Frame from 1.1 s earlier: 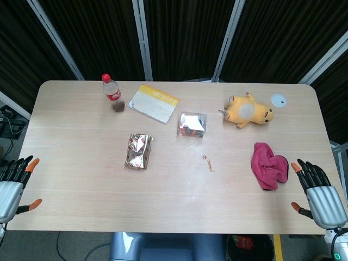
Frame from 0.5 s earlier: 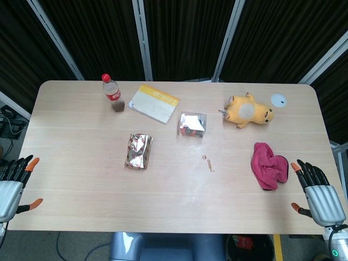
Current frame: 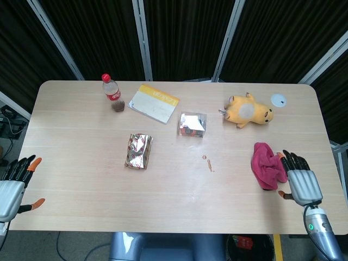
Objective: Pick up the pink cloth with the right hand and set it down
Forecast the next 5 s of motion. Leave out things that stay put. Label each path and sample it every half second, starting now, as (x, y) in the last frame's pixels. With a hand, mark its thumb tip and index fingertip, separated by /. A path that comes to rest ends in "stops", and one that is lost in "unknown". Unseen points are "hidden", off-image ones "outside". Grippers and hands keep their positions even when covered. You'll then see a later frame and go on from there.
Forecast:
pink cloth: (269, 166) (269, 166) (269, 166) (268, 166) (263, 165) (249, 164) (227, 165) (212, 164) (213, 162) (227, 158) (241, 155)
right hand: (279, 191)/(278, 153) (278, 189)/(277, 152) (276, 183)/(275, 151) (271, 182)/(270, 154) (262, 177)/(261, 156) (247, 174)/(244, 158) (222, 174)/(217, 159) (205, 172)/(200, 157) (206, 170)/(201, 154) (226, 165)/(222, 149) (245, 162)/(242, 147)

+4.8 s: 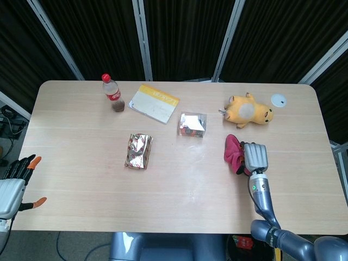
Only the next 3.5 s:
pink cloth: (239, 155) (243, 155) (258, 158) (263, 161) (260, 164) (268, 172) (264, 176) (264, 176)
right hand: (242, 163)/(240, 147) (249, 162)/(246, 147) (265, 161)/(264, 147) (273, 165)/(272, 147) (276, 172)/(279, 138) (284, 179)/(288, 139) (277, 187)/(275, 148) (284, 187)/(287, 146)

